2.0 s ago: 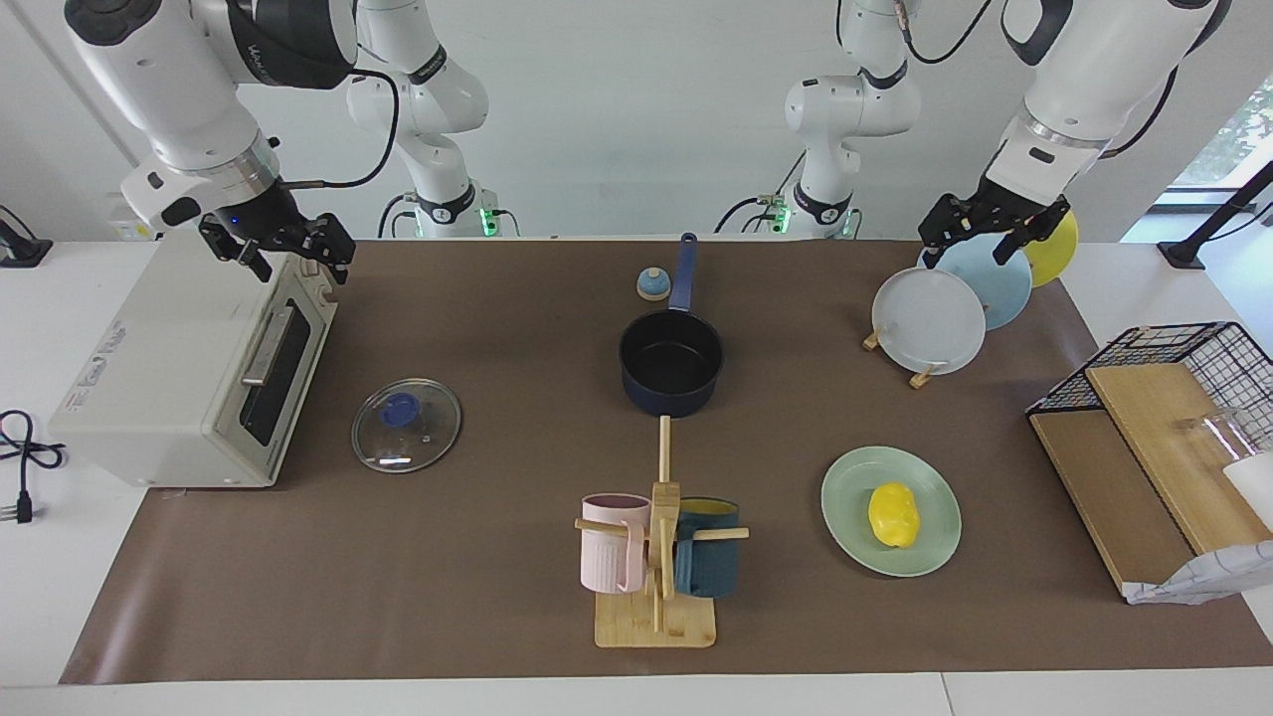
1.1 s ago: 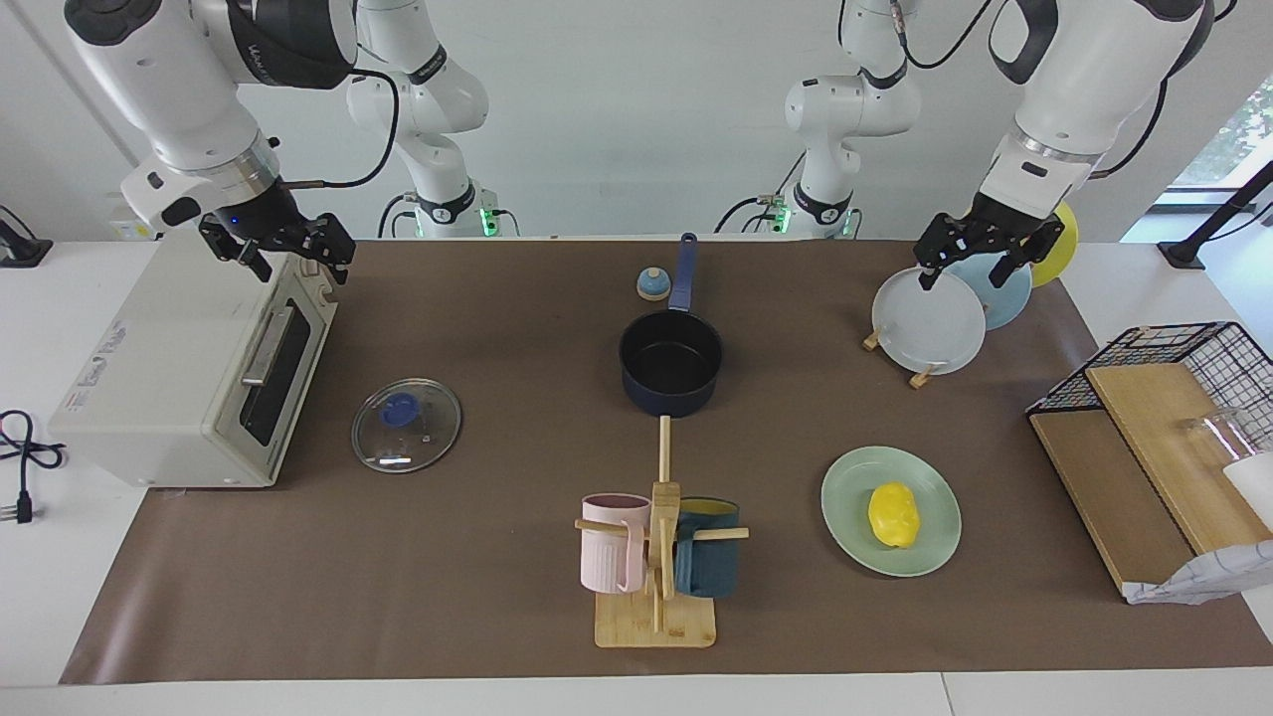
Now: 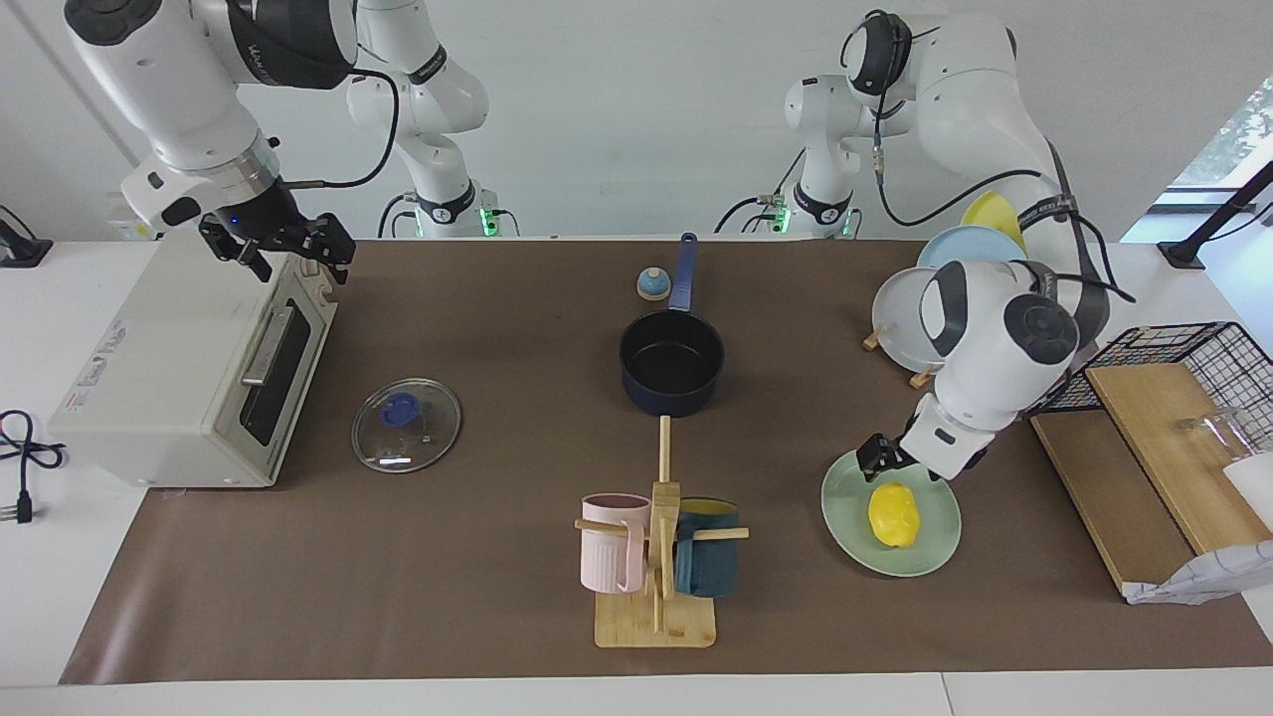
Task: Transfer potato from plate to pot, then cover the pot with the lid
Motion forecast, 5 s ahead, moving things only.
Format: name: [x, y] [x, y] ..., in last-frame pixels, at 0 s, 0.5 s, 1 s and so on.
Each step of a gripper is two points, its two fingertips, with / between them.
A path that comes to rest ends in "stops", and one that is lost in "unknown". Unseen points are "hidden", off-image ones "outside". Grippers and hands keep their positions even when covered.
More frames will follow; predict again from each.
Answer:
yellow potato: [893, 515] [893, 515] [893, 515] [893, 515] [893, 515] [895, 505] [901, 434] [788, 327] [681, 345] [670, 348] [667, 353]
robot's left gripper: [865, 492]/[924, 492] [868, 508]/[929, 510] [866, 516]/[926, 518] [862, 518]/[922, 520] [863, 519]/[919, 521] [874, 522]/[915, 523] [864, 396]/[907, 392] [707, 317]/[746, 314] [649, 351]/[684, 348] [646, 357]/[680, 354] [643, 362]/[676, 360]

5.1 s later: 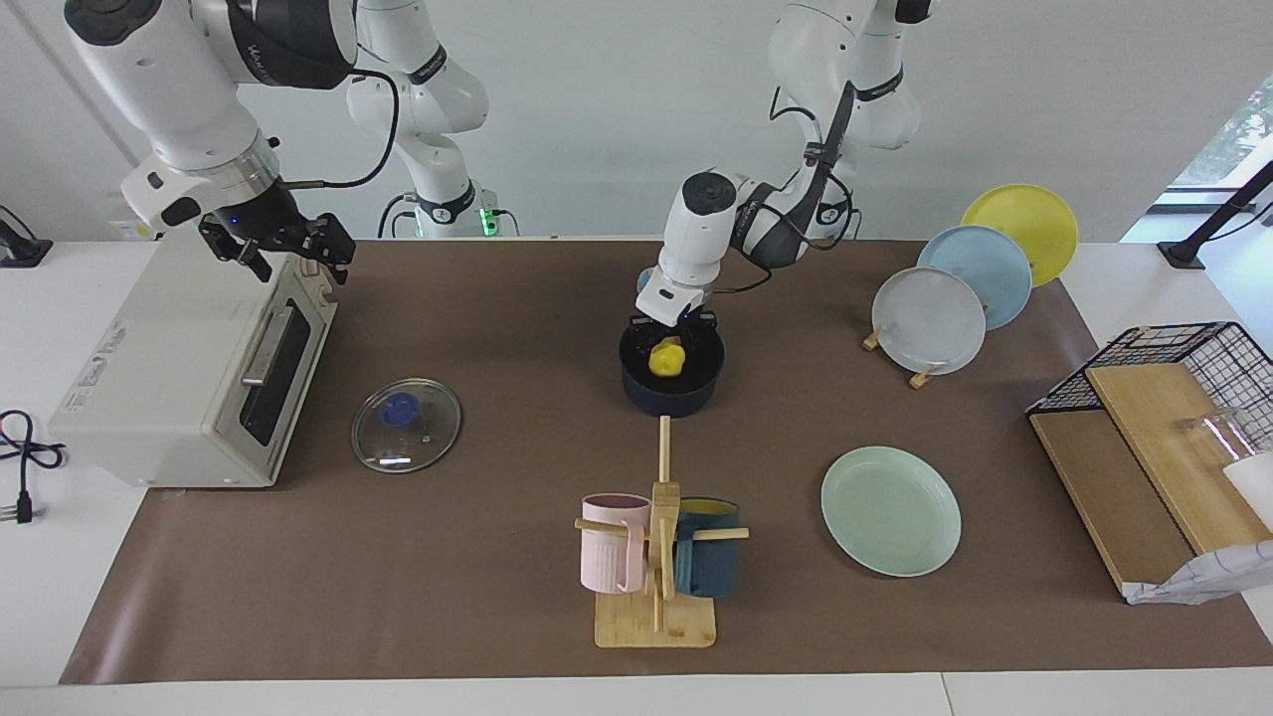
robot's left gripper: [643, 362]/[676, 360] [638, 361]/[682, 359] [643, 351]/[693, 349] [724, 304]/[782, 303] [931, 283]/[997, 287] [954, 261]/[1020, 264] [951, 247]/[1019, 250] [940, 257]/[1007, 260] stops
robot's right gripper: [270, 277]/[341, 280] [270, 277]/[341, 280] [285, 278]/[357, 278] [287, 278]/[358, 278] [287, 277]/[358, 278] [271, 276]/[342, 276] [330, 351]/[398, 339] [368, 426]/[427, 406] [372, 416]/[429, 397] [375, 422]/[426, 405] [365, 423]/[415, 409]

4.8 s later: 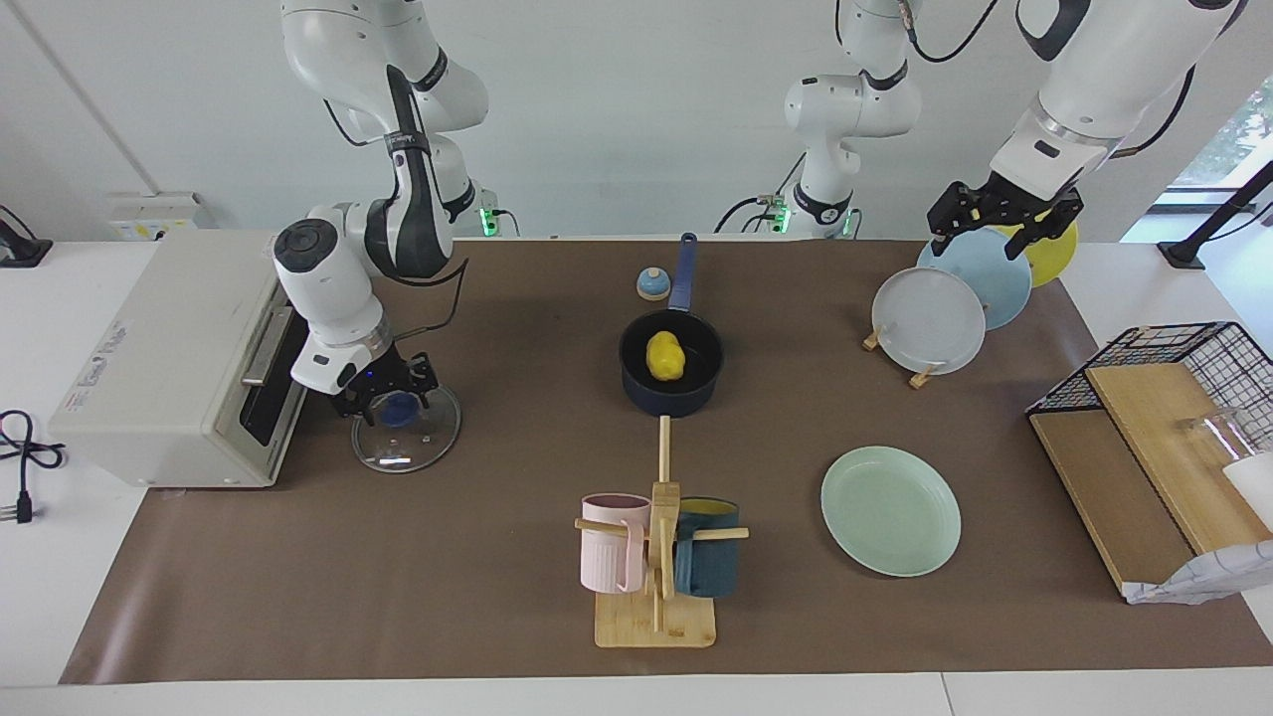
glass lid with blue knob: [406, 426] [402, 427] [400, 428] [484, 387] [579, 343] [647, 326] [680, 340] [677, 344] stops
robot's right gripper: [369, 422]/[419, 407] [366, 423]/[415, 409] [377, 421]/[416, 411] [408, 397]/[448, 385] [557, 329]/[599, 325] [643, 315]/[682, 310] [662, 330]/[700, 324] [660, 339]/[697, 333] [656, 342]/[693, 337] [655, 343]/[692, 338] [622, 338]/[678, 333]

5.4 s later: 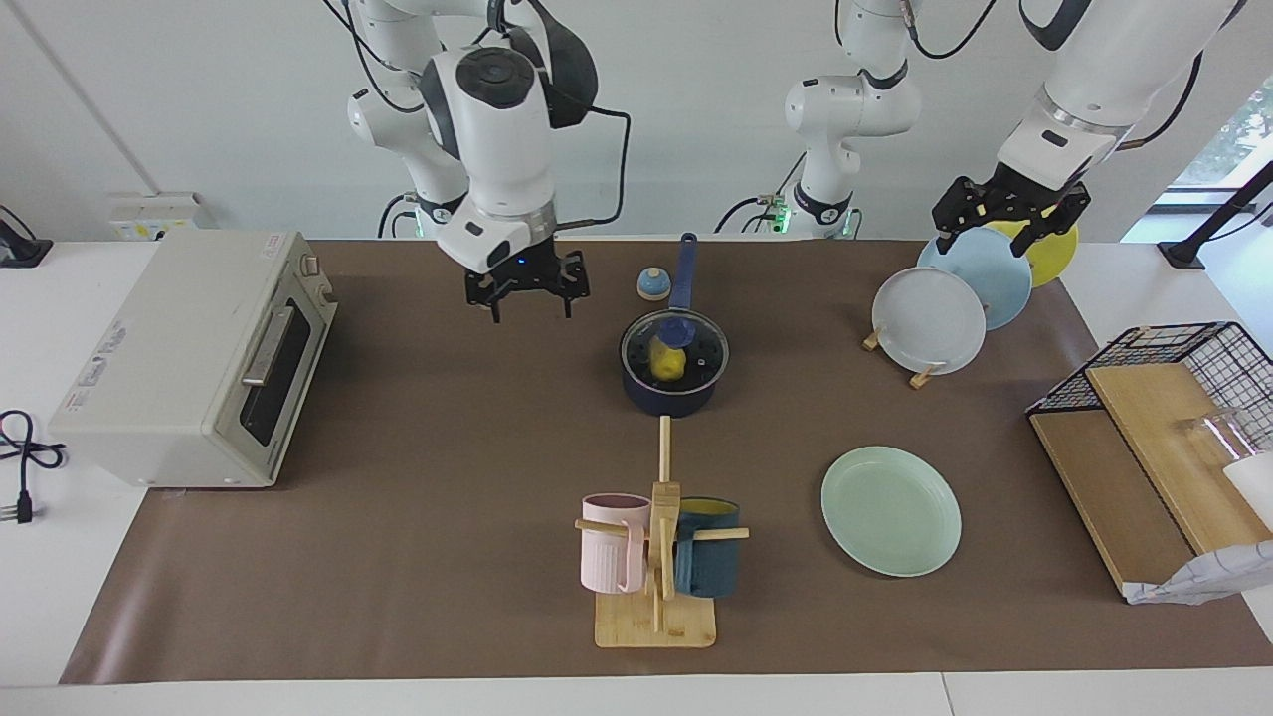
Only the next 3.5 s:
robot's right gripper: [506, 320]/[570, 316] [403, 304]/[472, 298] [331, 293]/[401, 289] [321, 292]/[391, 289] [313, 289]/[383, 287] [315, 289]/[385, 287] [312, 286]/[381, 284] [294, 276]/[364, 276]

